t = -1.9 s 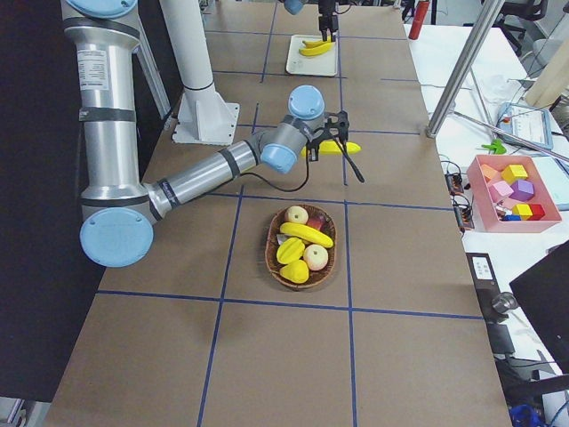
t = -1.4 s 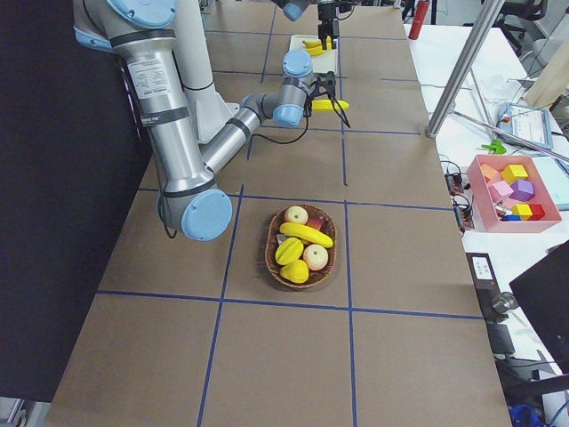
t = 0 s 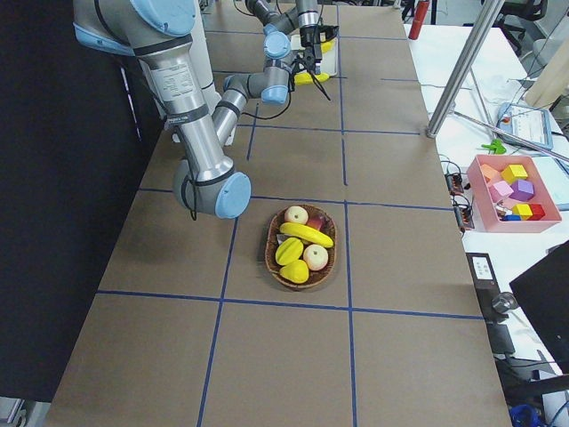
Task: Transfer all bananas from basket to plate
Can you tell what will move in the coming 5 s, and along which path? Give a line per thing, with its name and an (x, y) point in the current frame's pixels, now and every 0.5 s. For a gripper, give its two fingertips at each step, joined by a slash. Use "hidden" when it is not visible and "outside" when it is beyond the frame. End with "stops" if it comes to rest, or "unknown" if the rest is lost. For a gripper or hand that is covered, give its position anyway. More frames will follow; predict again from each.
yellow banana: (309, 78) (309, 78) (311, 74) (318, 64) (325, 53) (321, 54) (317, 55) stops
robot's left gripper: (311, 80)/(318, 76) (310, 85)/(313, 83) (313, 83)/(315, 82) (326, 75)/(328, 75) (329, 59)/(330, 62) (323, 52)/(325, 55) (322, 46)/(326, 55) (323, 45)/(328, 52) (327, 44)/(334, 50) (326, 46)/(333, 52) (325, 49)/(332, 55)
robot's right gripper: (291, 77)/(292, 85) (291, 77)/(292, 85) (291, 68)/(294, 88) (289, 66)/(291, 89) (298, 84)/(299, 105) (300, 93)/(301, 114) (305, 104)/(307, 124) (307, 142)/(312, 162) (304, 164)/(303, 187) (308, 197)/(302, 221) (299, 213)/(293, 236)

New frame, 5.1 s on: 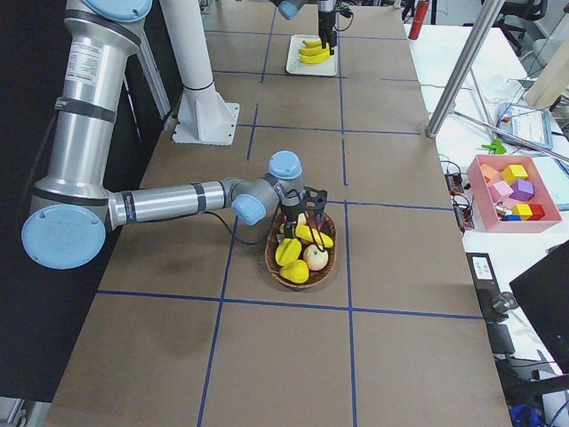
yellow banana: (308, 234) (308, 234) (308, 235) (310, 232) (319, 215) (329, 198) (331, 163) (329, 115) (323, 91) (315, 84) (314, 82)
robot's left gripper: (325, 50)/(332, 56) (324, 50)/(331, 56) (324, 50)/(331, 57) (324, 50)/(331, 56) (324, 50)/(331, 56) (324, 50)/(331, 56) (324, 52)/(330, 58) (320, 58)/(327, 62) (316, 64)/(324, 61) (316, 75)/(327, 70) (320, 84)/(331, 80)
robot's right gripper: (298, 214)/(292, 237) (296, 218)/(290, 239) (295, 221)/(290, 238) (294, 226)/(292, 235) (300, 215)/(298, 225) (315, 186)/(316, 196) (328, 128)/(331, 137) (316, 100)/(318, 108) (302, 88)/(303, 97) (298, 83)/(300, 91) (298, 80)/(299, 89)

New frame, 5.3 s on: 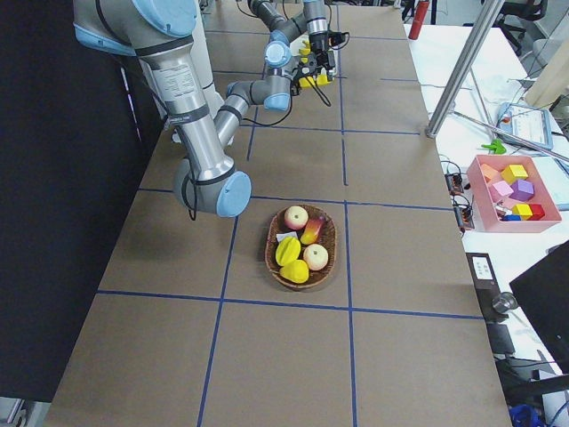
yellow banana: (313, 81) (317, 77) (320, 74) (324, 70) (323, 62) (321, 53) (320, 55) (318, 60) (317, 65) stops
robot's left gripper: (320, 86)/(330, 83) (322, 88)/(327, 87) (324, 88)/(328, 86) (331, 79)/(334, 80) (332, 60)/(335, 62) (331, 54)/(334, 56) (329, 56)/(332, 59) (325, 55)/(330, 63) (326, 47)/(331, 54) (331, 18)/(331, 26) outside/(325, 5)
robot's right gripper: (298, 79)/(299, 88) (298, 79)/(299, 88) (297, 70)/(300, 92) (307, 79)/(309, 101) (314, 99)/(317, 119) (313, 103)/(317, 123) (313, 105)/(317, 125) (315, 112)/(317, 132) (324, 135)/(330, 155) (335, 187)/(346, 212) (330, 236)/(340, 267)

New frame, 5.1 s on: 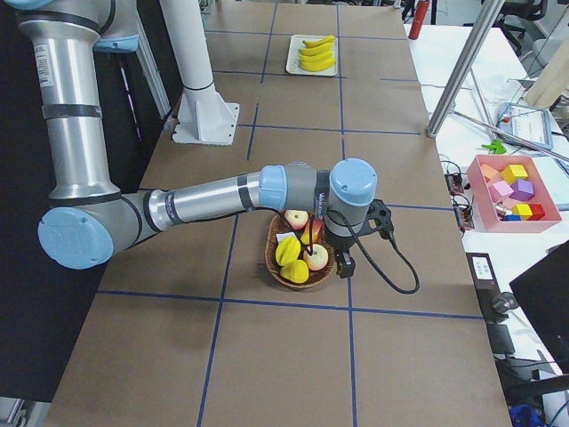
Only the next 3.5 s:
robot's left gripper: outside/(325, 2) outside/(322, 1) outside stops
robot's right gripper: (330, 241)/(340, 272) (327, 253)/(338, 285) (325, 253)/(333, 286) (316, 262)/(319, 295) (308, 273)/(309, 307) (302, 283)/(302, 317) stops

